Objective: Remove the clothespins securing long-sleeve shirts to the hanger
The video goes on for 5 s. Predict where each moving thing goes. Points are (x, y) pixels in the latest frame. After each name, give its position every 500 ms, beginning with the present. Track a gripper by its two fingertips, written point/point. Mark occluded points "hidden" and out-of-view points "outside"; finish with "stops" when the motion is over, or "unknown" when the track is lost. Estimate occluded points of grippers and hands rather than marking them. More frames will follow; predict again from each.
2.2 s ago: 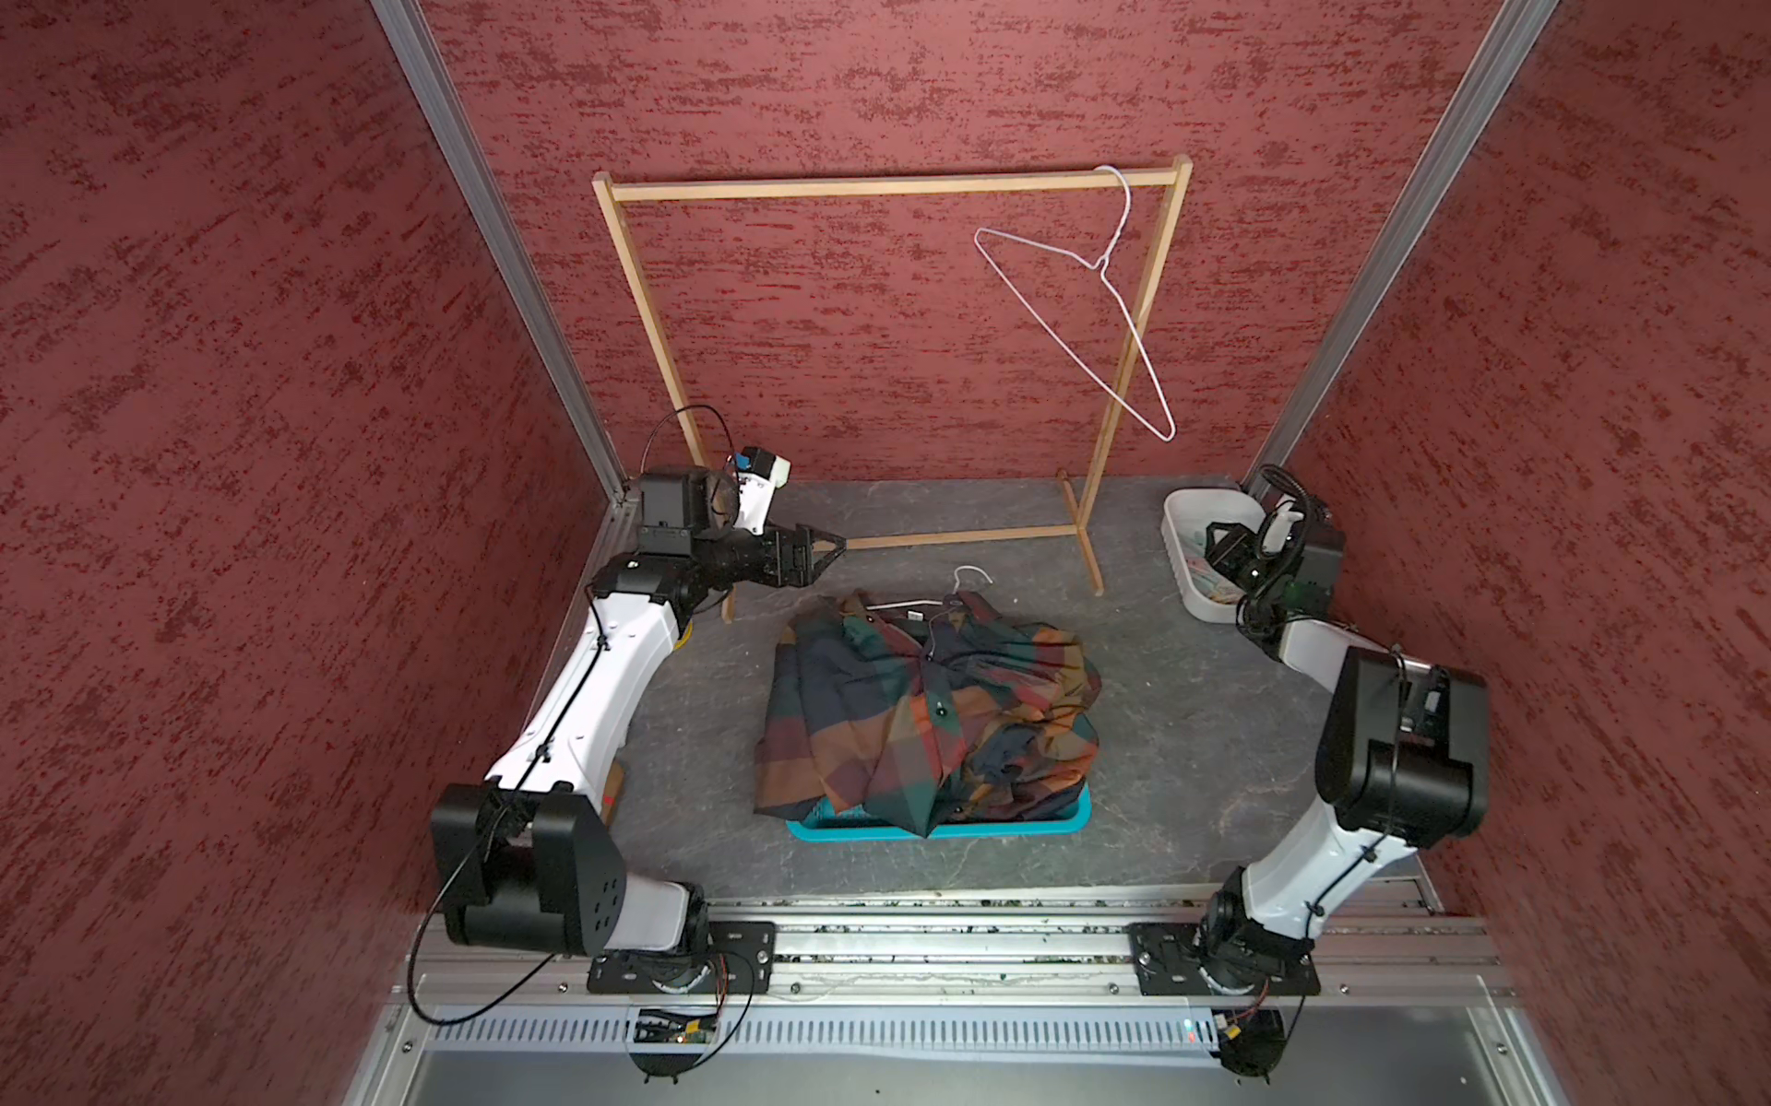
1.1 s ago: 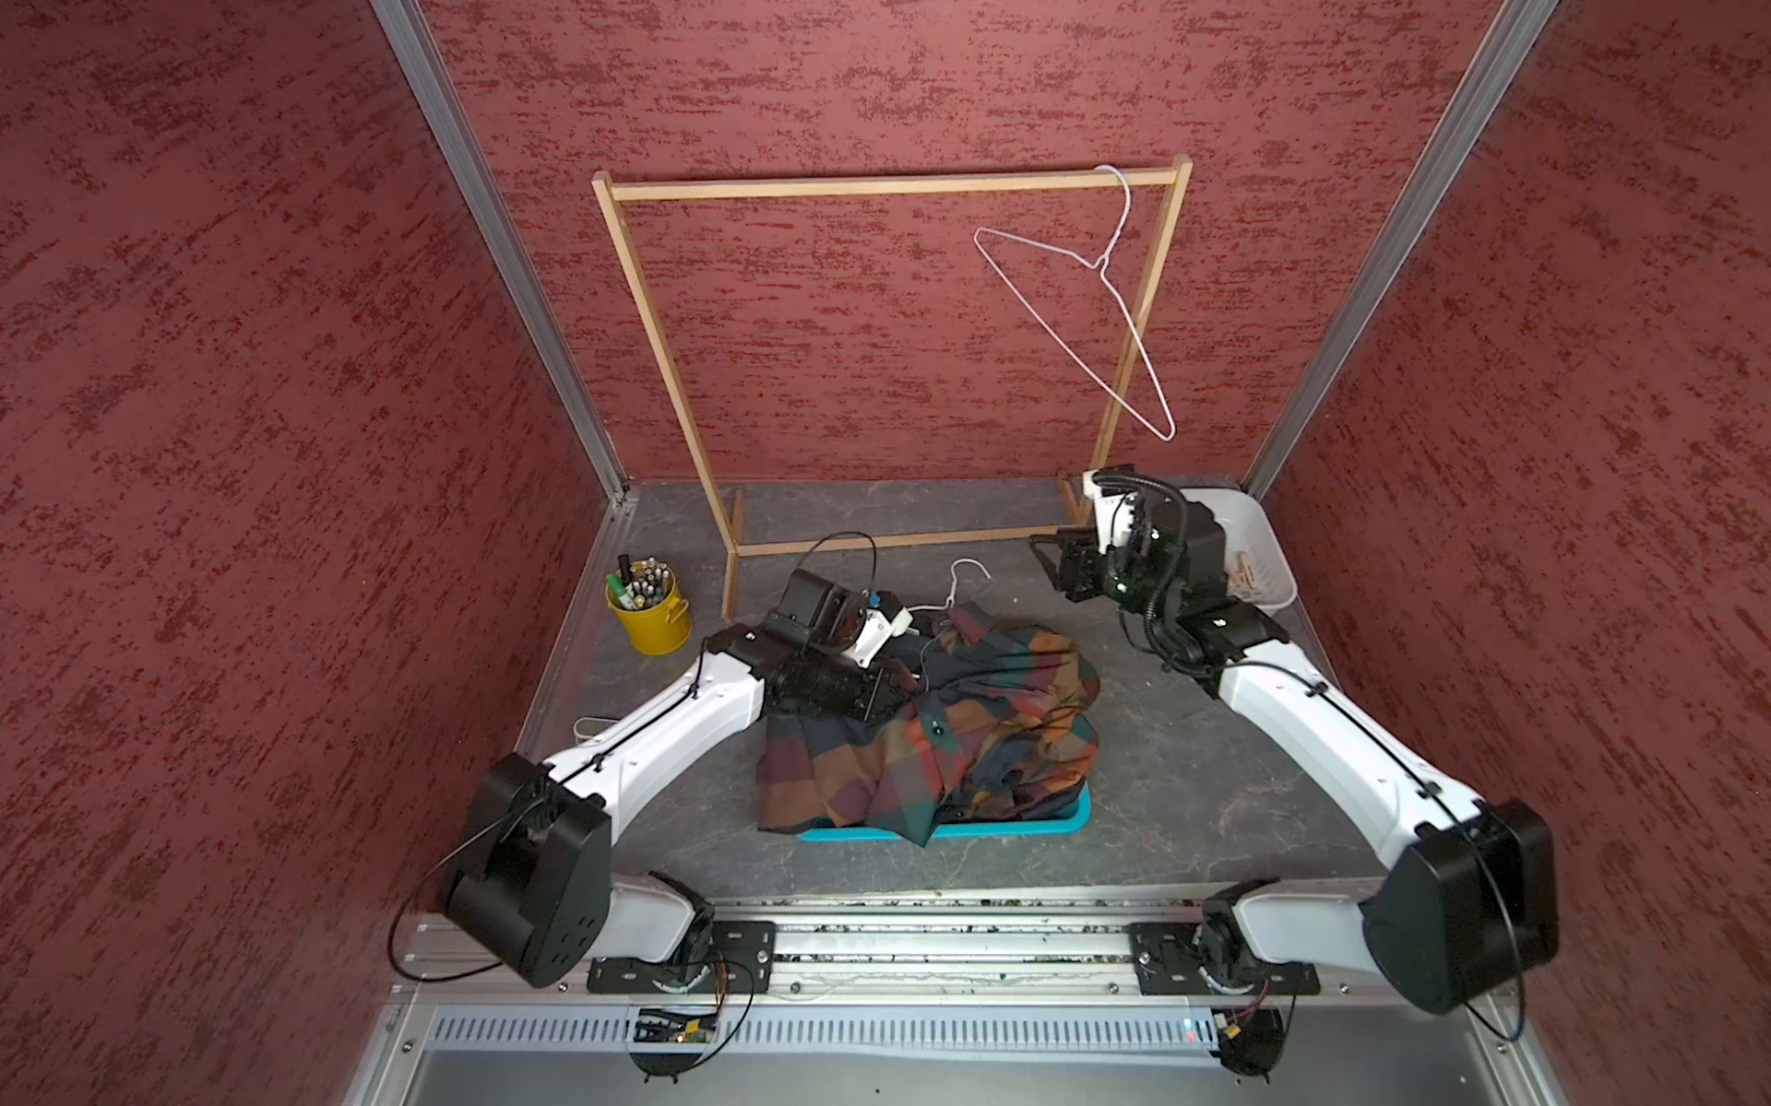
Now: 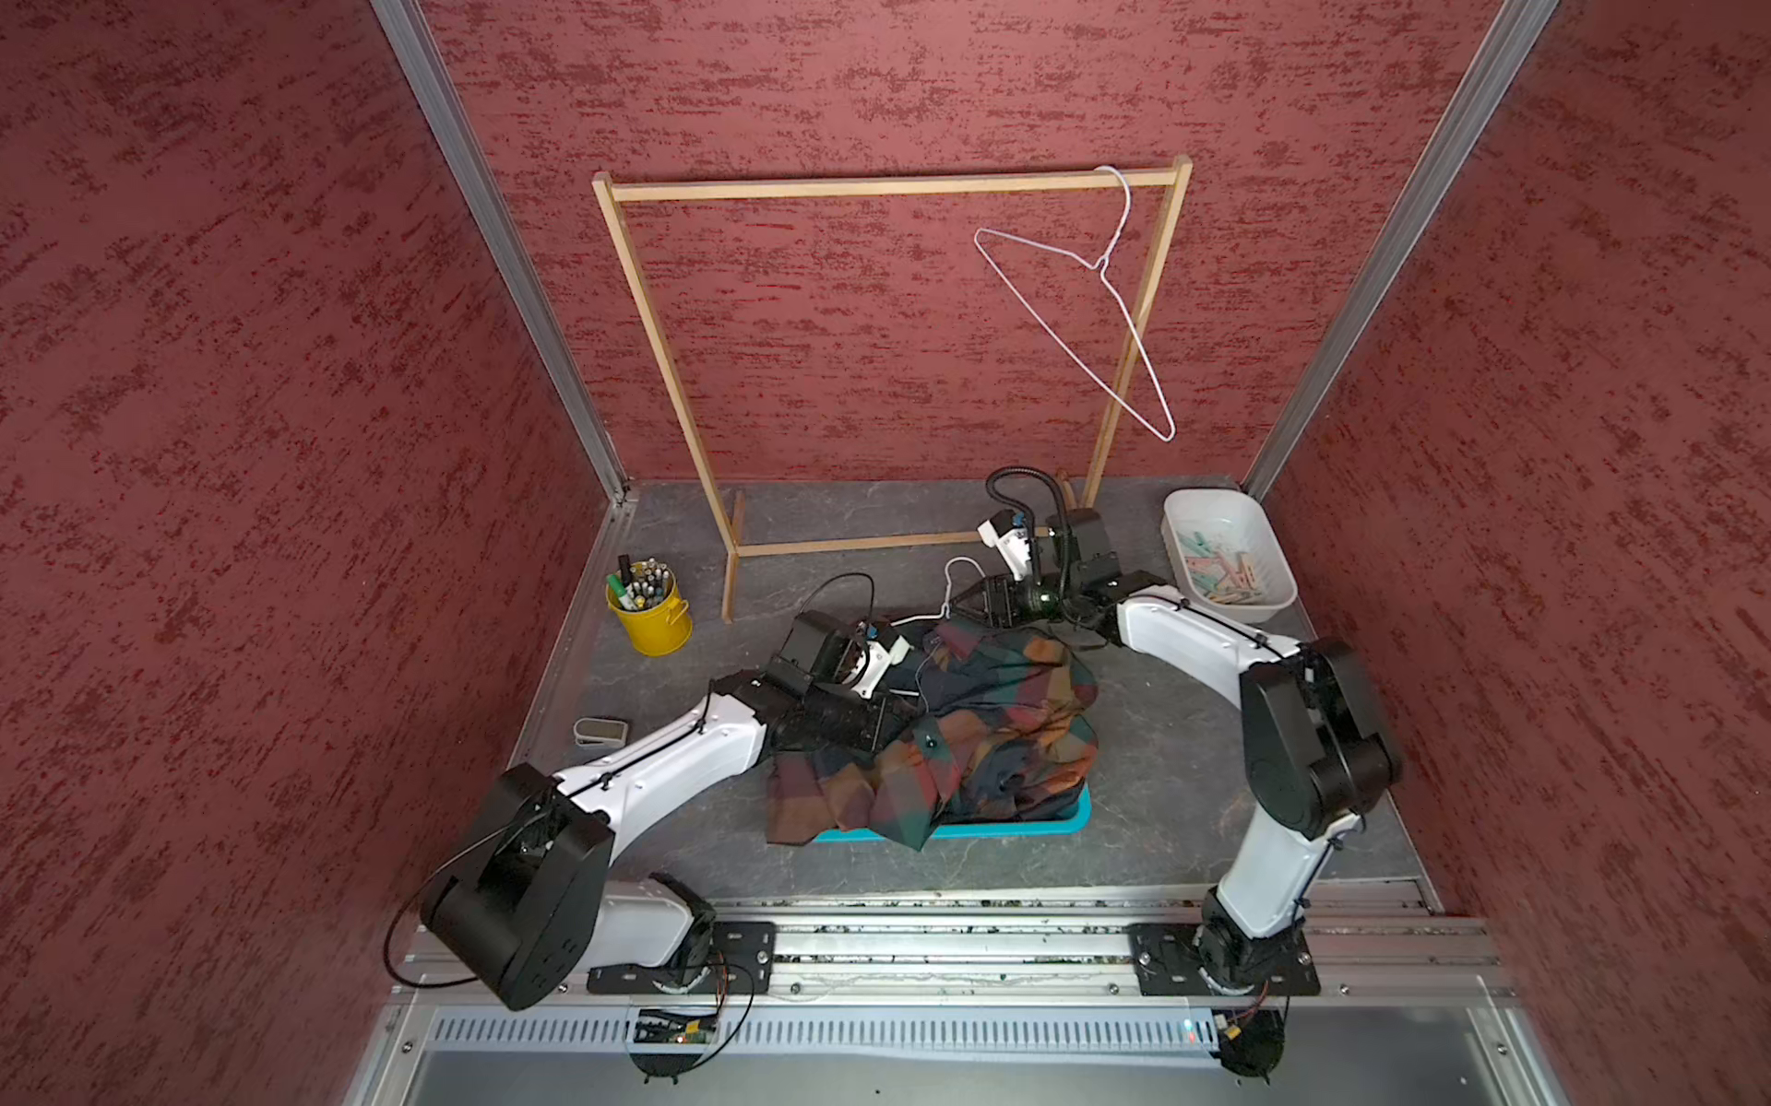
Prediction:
white wire hanger: (952, 617) (952, 614) (956, 594) (960, 575) (981, 579) (992, 586) (1003, 589) (1007, 603) (1001, 604) (994, 602) (985, 606)
plaid long-sleeve shirt: (933, 730) (933, 730) (931, 716) (930, 702) (942, 692) (950, 692) (954, 692) (956, 690) (966, 702) (971, 712) (971, 716)
robot's left gripper: (917, 732)/(917, 732) (913, 727)/(913, 727) (890, 699)/(911, 704) (832, 581)/(871, 600) (807, 576)/(842, 601) (817, 570)/(847, 599) (843, 587)/(844, 587) (809, 550)/(809, 550) (858, 610)/(858, 610) (839, 613)/(868, 633) (827, 567)/(847, 607)
robot's right gripper: (950, 605)/(966, 601) (928, 600)/(941, 597) (927, 573)/(928, 572) (955, 555)/(957, 553) (987, 551)/(988, 548) (994, 569)/(994, 565) (999, 571)/(999, 567) (1041, 594)/(1042, 590) (1053, 589)/(1053, 585) (1047, 584)/(1047, 580) (1036, 591)/(1035, 587)

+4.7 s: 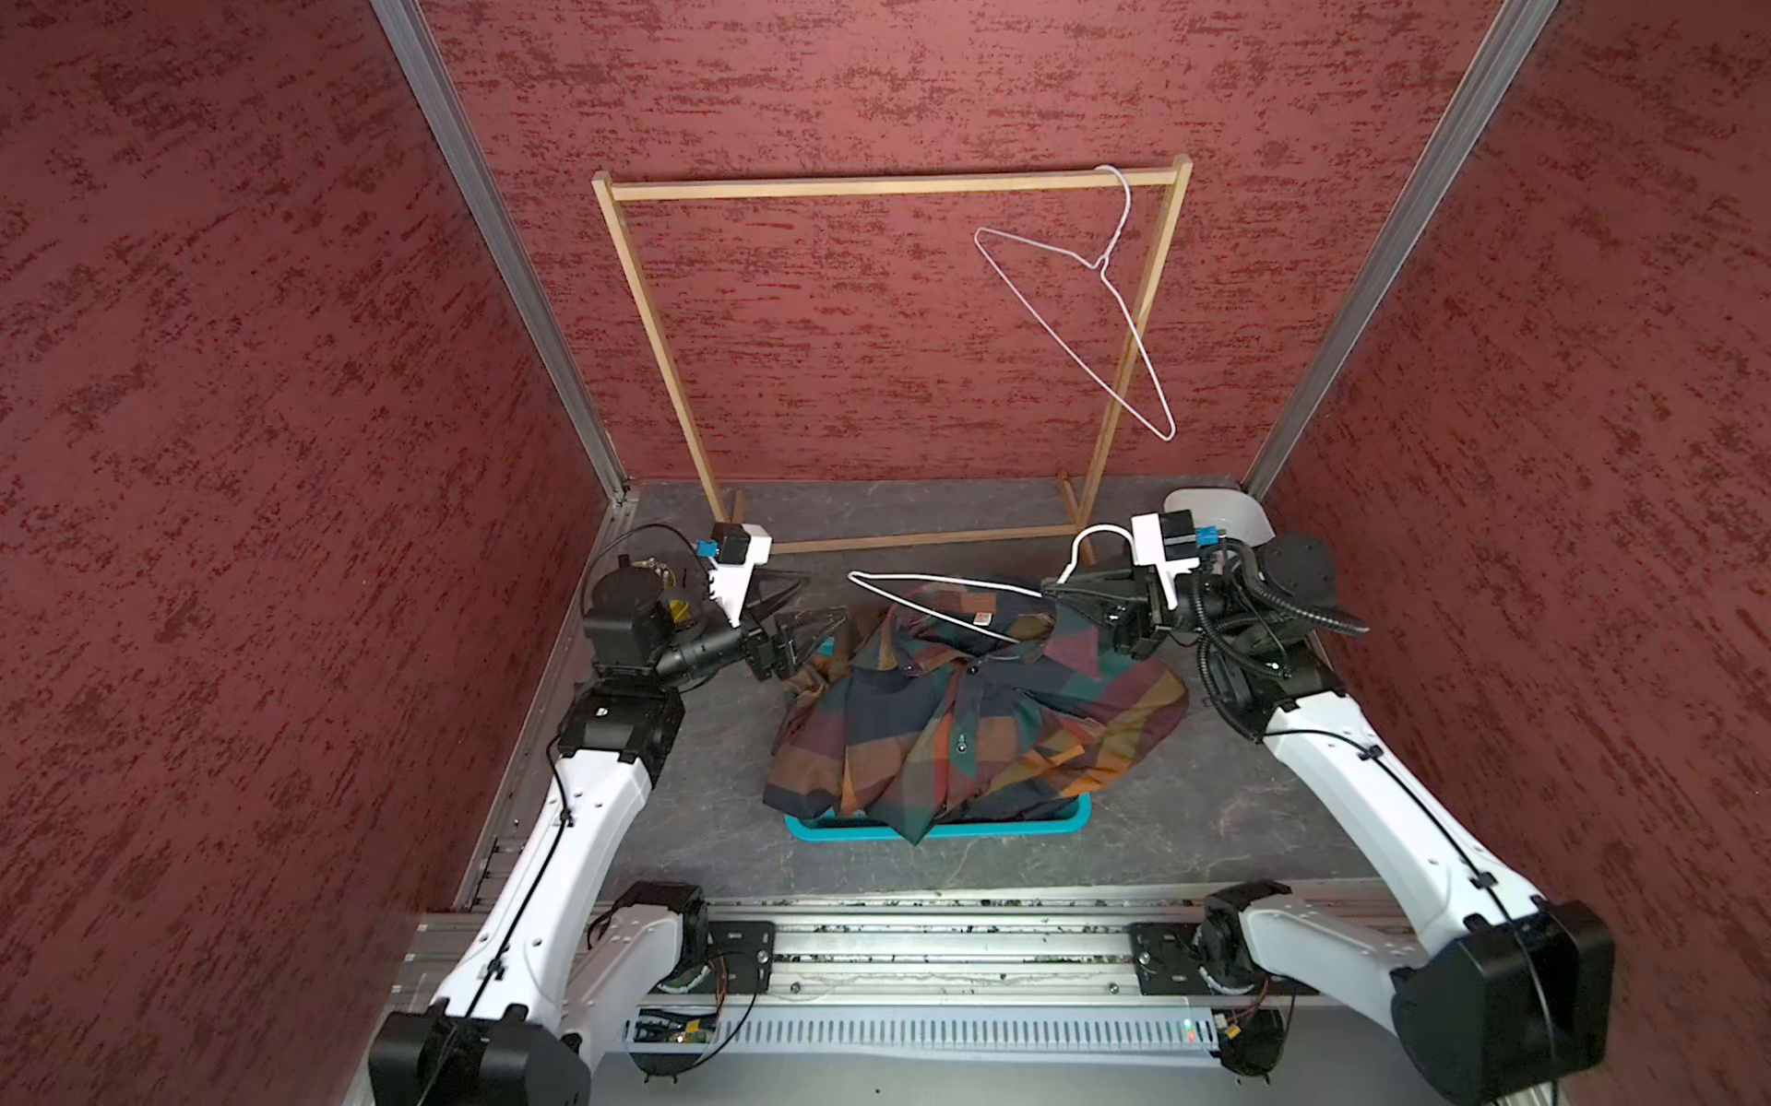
white wire hanger: (993, 603) (983, 606) (978, 608) (974, 608) (973, 603) (961, 572) (931, 534) (880, 483) (832, 349) (815, 310) (804, 288)
robot's left gripper: (814, 579)/(844, 613) (836, 571)/(850, 609) (860, 586)/(871, 625) (872, 594)/(877, 621) (879, 617)/(879, 617) (859, 612)/(859, 614) (819, 582)/(820, 583) (788, 563)/(790, 564) (760, 442)/(762, 443) (754, 400)/(756, 400) (755, 378)/(757, 379)
robot's right gripper: (1044, 586)/(1044, 582) (1034, 597)/(1034, 593) (1026, 596)/(1025, 592) (1013, 599)/(1012, 595) (1013, 593)/(1012, 589) (1009, 576)/(1013, 541) (1063, 566)/(1092, 540) (1109, 624)/(1144, 624) (1087, 669)/(1100, 673) (1064, 654)/(1071, 654) (1100, 655)/(1125, 658)

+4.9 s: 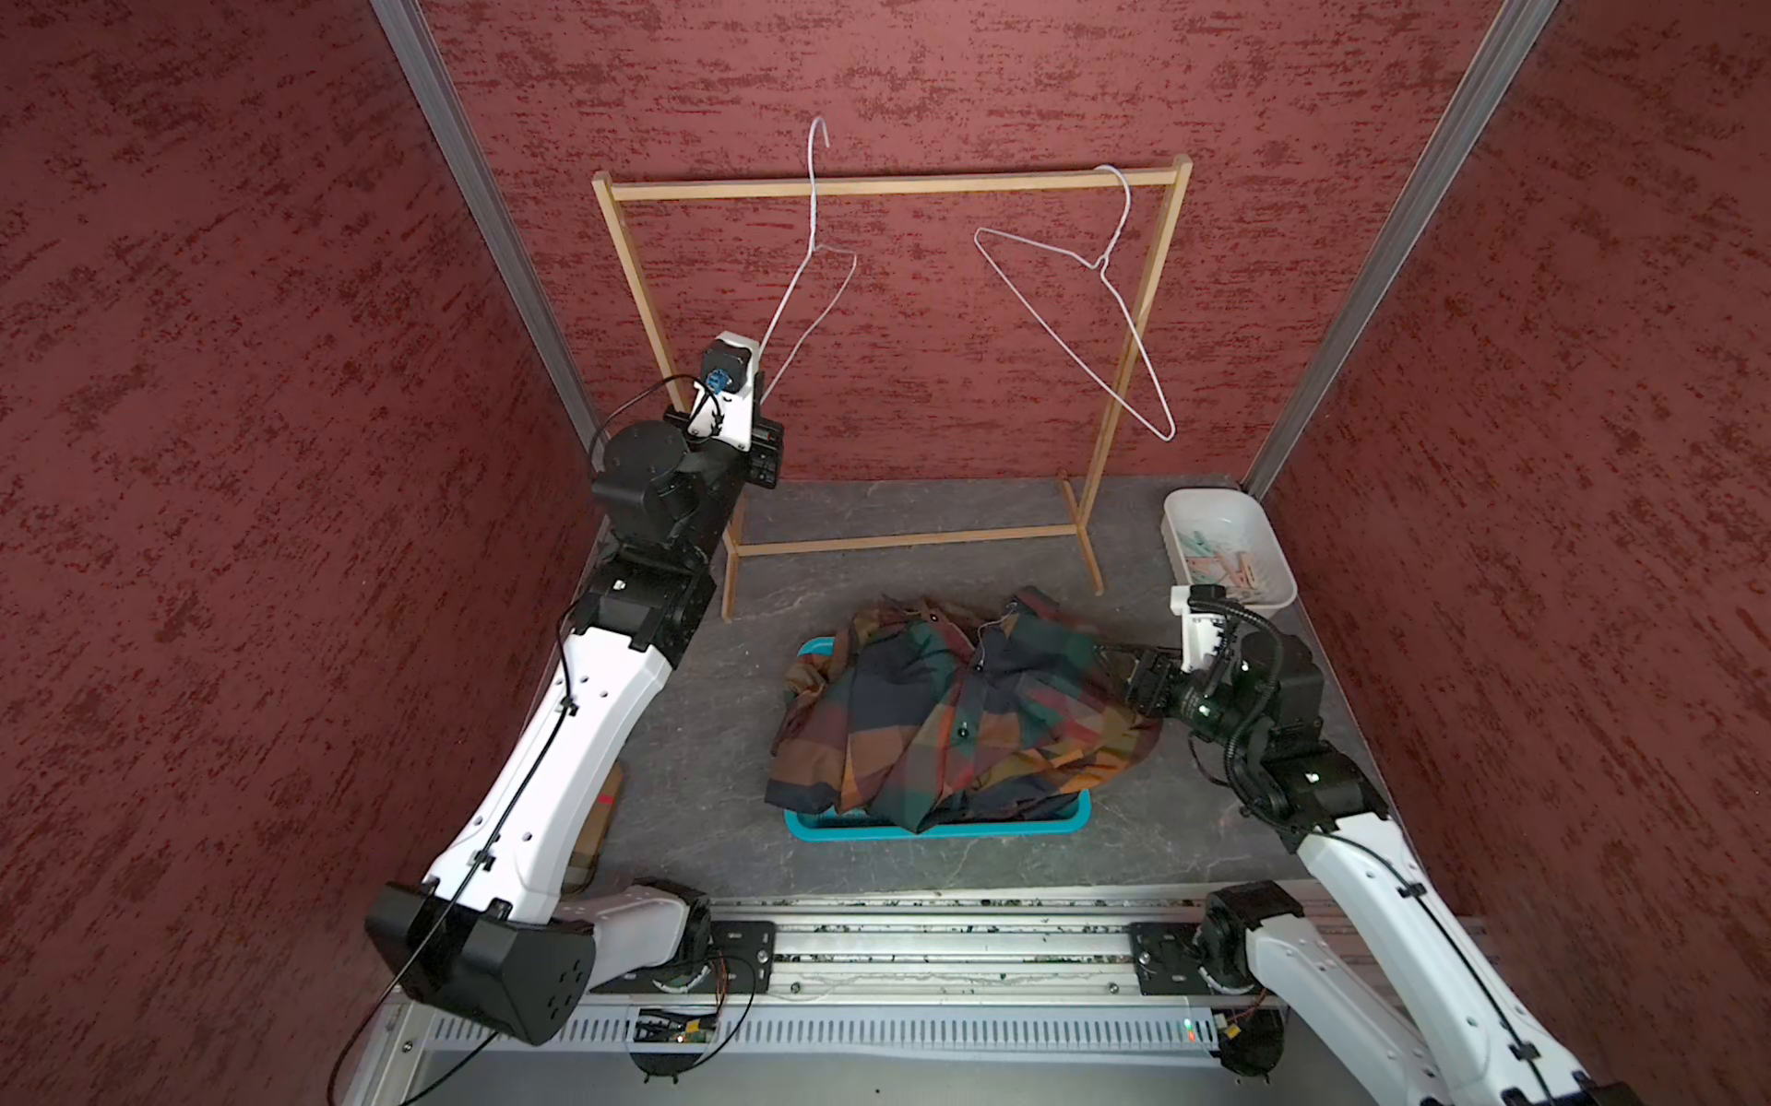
white wire hanger: (802, 285) (809, 299) (815, 312) stops
robot's left gripper: (756, 374)/(758, 375) (761, 388)/(763, 388) (712, 396)/(793, 417) (687, 421)/(775, 441) (669, 457)/(760, 471) (672, 462)/(760, 476) (670, 496)/(755, 505) (646, 552)/(728, 545) (638, 571)/(719, 560) (643, 587)/(722, 576) (642, 603)/(718, 590)
robot's right gripper: (1092, 649)/(1115, 651) (1121, 674)/(1150, 683) (1113, 701)/(1134, 716) (1092, 693)/(1104, 704) (1113, 649)/(1144, 668) (1115, 712)/(1146, 748) (1092, 696)/(1100, 708) (1013, 655)/(1013, 655) (928, 731)/(929, 731) (929, 724)/(957, 715) (1020, 670)/(1081, 656)

